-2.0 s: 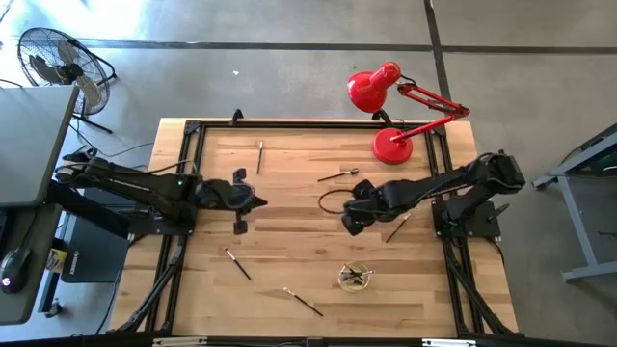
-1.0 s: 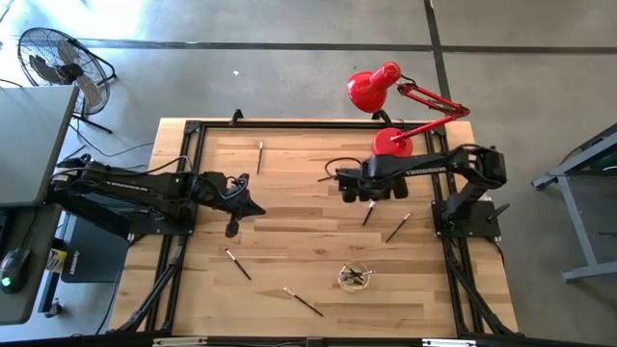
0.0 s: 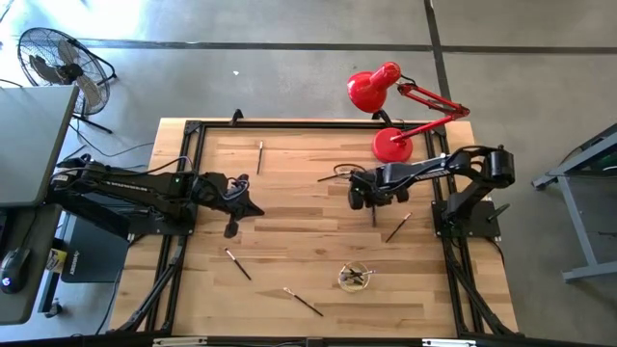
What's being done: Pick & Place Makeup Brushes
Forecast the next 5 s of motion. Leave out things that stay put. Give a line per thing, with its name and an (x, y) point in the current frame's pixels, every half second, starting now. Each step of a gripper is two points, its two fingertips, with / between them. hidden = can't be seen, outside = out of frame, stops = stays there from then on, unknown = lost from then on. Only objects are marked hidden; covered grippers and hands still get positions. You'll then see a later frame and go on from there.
makeup brush with purple ferrule: (374, 211) (379, 212) (362, 203) (361, 230) (353, 257) (349, 271) (348, 275) stops
robot's left gripper: (264, 214)/(264, 214) (264, 213)/(264, 213) (264, 212)/(264, 212) (264, 212)/(264, 212) (265, 211)/(265, 211) (265, 211)/(265, 211) (265, 211)/(265, 211) (266, 211)/(266, 211) (258, 214)/(258, 214) (237, 235)/(237, 235) (228, 251)/(228, 251)
robot's right gripper: (371, 204)/(375, 203) (369, 207)/(371, 206) (358, 205)/(360, 204) (358, 227)/(359, 225) (350, 257)/(351, 255) (346, 273)/(347, 268) (346, 274)/(348, 267) (335, 245)/(336, 244) (311, 212)/(311, 212) (293, 221)/(293, 221) (283, 228)/(283, 228)

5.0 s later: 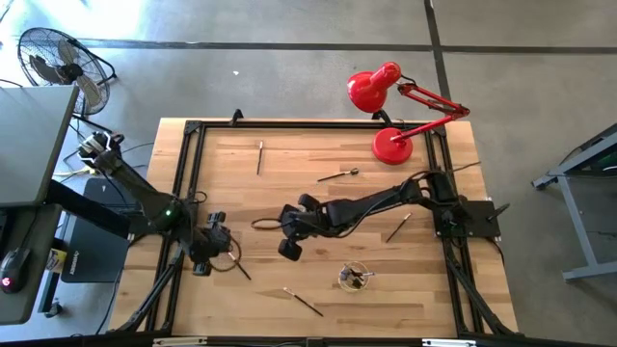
slim black makeup brush: (238, 264) (238, 264) (238, 264) (240, 261) (252, 247) (264, 233) (270, 228) stops
robot's left gripper: (228, 251)/(228, 251) (224, 251)/(224, 252) (226, 246)/(224, 253) (228, 248)/(225, 256) (229, 247)/(229, 248) (252, 234)/(252, 234) (255, 235)/(255, 235) (253, 238)/(253, 238) (258, 238)/(258, 238) (258, 240)/(258, 241) (259, 223)/(261, 231)

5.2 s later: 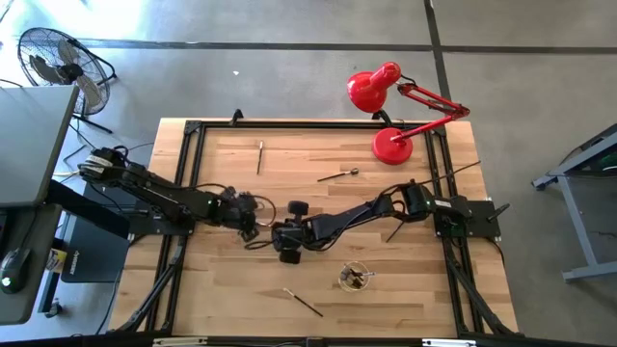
slim black makeup brush: (274, 227) (275, 225) (285, 211) (282, 200) (277, 199) (273, 200) (272, 200) (272, 200) (272, 200) (272, 205) (296, 227)
robot's left gripper: (251, 208)/(256, 217) (247, 205)/(253, 213) (254, 203)/(258, 211) (264, 194)/(269, 202) (271, 191)/(274, 200) (270, 185)/(272, 194) (269, 185)/(271, 192) (272, 191)/(272, 192) (273, 192)/(273, 193) (274, 198)/(275, 199) (300, 223)/(300, 224)
robot's right gripper: (285, 228)/(285, 227) (286, 226)/(286, 226) (296, 216)/(296, 215) (282, 206)/(282, 205) (273, 204)/(274, 203) (270, 204)/(271, 204) (269, 205)/(269, 205) (268, 207)/(269, 206) (269, 211)/(271, 206) (303, 210)/(308, 200) (330, 208)/(330, 207)

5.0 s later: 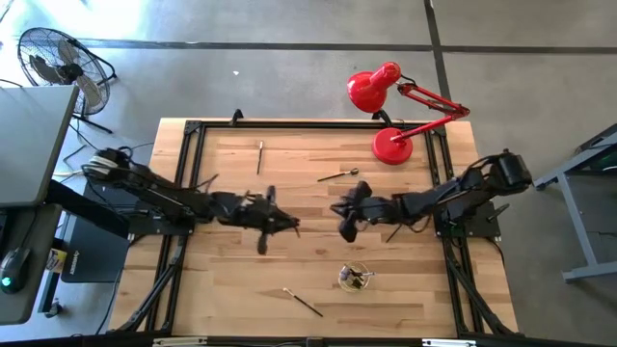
slim black makeup brush: (296, 227) (342, 258) (351, 266) (358, 273) stops
robot's left gripper: (300, 223)/(300, 224) (347, 250)/(347, 251) (362, 266)/(362, 267) (361, 268)/(361, 270) (361, 265)/(359, 274) (362, 262)/(359, 272) (352, 251)/(348, 261) (302, 220)/(302, 221) (272, 206)/(272, 206) (266, 208)/(266, 208) (266, 211)/(266, 211)
robot's right gripper: (330, 208)/(330, 207) (342, 202)/(342, 202) (346, 205)/(346, 205) (351, 201)/(351, 201) (351, 201)/(351, 201) (351, 201)/(351, 201) (351, 201)/(351, 201) (350, 201)/(351, 201) (349, 198)/(349, 198) (345, 193)/(345, 193) (348, 178)/(348, 177)

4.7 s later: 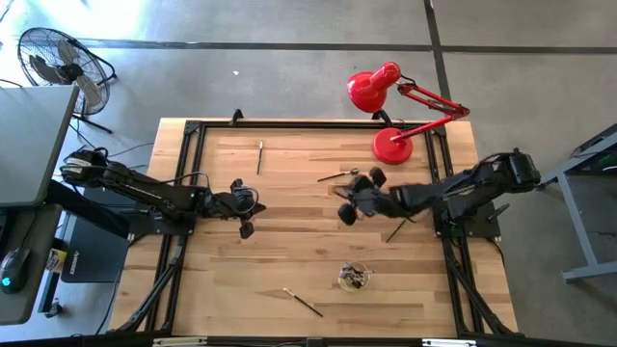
makeup brush with wide head: (338, 175) (338, 175) (338, 175) (338, 175) (336, 173) (325, 180) (306, 187) (296, 188) (289, 193) (296, 197) (303, 201)
robot's left gripper: (266, 208)/(266, 208) (266, 211)/(266, 211) (266, 211)/(266, 211) (266, 212)/(266, 212) (266, 212)/(266, 212) (267, 212)/(267, 212) (272, 213)/(272, 215) (277, 209)/(278, 215) (279, 208)/(280, 214) (281, 205)/(282, 211) (295, 203)/(295, 208)
robot's right gripper: (342, 187)/(342, 187) (349, 176)/(350, 174) (354, 173)/(354, 166) (353, 174)/(353, 167) (355, 177)/(355, 175) (345, 184)/(345, 184) (326, 190)/(326, 190) (321, 194)/(321, 194) (309, 204)/(309, 204) (315, 212)/(315, 212) (321, 215)/(321, 215)

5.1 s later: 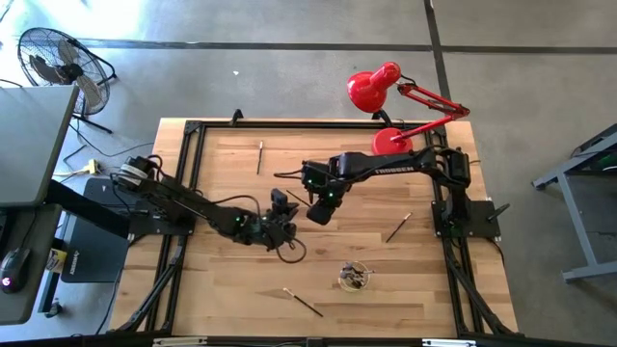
makeup brush with wide head: (304, 201) (303, 202) (303, 203) (301, 205) (292, 203) (277, 198) (270, 195) (280, 198) (291, 215) (330, 245) (357, 274)
robot's left gripper: (299, 204)/(298, 209) (304, 204)/(303, 209) (304, 200)/(303, 205) (302, 204)/(302, 205) (290, 197)/(290, 198) (267, 196)/(267, 196) (272, 196)/(272, 197) (285, 201)/(285, 201) (292, 217)/(292, 218) (337, 248)/(336, 249) (359, 278)/(359, 279)
robot's right gripper: (322, 215)/(322, 215) (320, 218)/(320, 218) (319, 218)/(319, 218) (317, 217)/(317, 216) (324, 216)/(327, 211) (335, 221)/(337, 215) (320, 208)/(323, 205) (298, 206)/(300, 201) (325, 198)/(327, 196) (344, 198)/(345, 198) (345, 199)/(345, 199)

